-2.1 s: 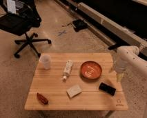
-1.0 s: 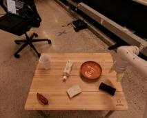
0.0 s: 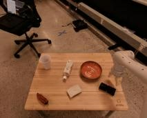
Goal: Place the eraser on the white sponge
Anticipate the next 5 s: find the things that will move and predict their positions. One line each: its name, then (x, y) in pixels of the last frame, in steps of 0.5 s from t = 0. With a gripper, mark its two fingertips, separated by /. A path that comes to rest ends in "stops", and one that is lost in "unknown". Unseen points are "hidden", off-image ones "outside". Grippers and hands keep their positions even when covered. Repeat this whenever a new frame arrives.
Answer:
robot's right gripper: (115, 85)/(107, 76) (115, 87)/(107, 78) (115, 88)/(106, 80) (115, 88)/(107, 80) (118, 88)/(107, 80) (118, 89)/(105, 84) (117, 91)/(103, 89) (114, 91)/(102, 92) (111, 86)/(99, 88) stops

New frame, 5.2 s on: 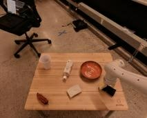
black eraser: (107, 90) (109, 92) (109, 94) (106, 94) (99, 92) (90, 91) (86, 90) (85, 90) (84, 90) (82, 90) (81, 89)
robot's right gripper: (111, 86)/(100, 89) (110, 88)/(102, 89) (108, 88)/(107, 88) (106, 87)/(105, 87) (98, 86)/(97, 86) (88, 84)/(87, 84) (82, 84)/(81, 84) (78, 85)/(77, 85) (75, 84)/(74, 84) (73, 82)/(72, 82) (73, 82)/(72, 82)

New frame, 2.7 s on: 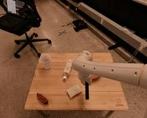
black eraser: (87, 90) (86, 90) (84, 90) (83, 90) (82, 90) (80, 89) (79, 89) (78, 89) (76, 89) (75, 89) (73, 88)
robot's right gripper: (85, 84)/(84, 84) (80, 84)/(79, 84) (77, 85)/(76, 85) (74, 84)/(73, 84) (73, 82)/(72, 82) (72, 82)/(71, 82) stops

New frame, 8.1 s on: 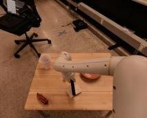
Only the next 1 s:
robot's right gripper: (72, 81)/(69, 82) (72, 81)/(69, 82) (75, 80)/(67, 82)

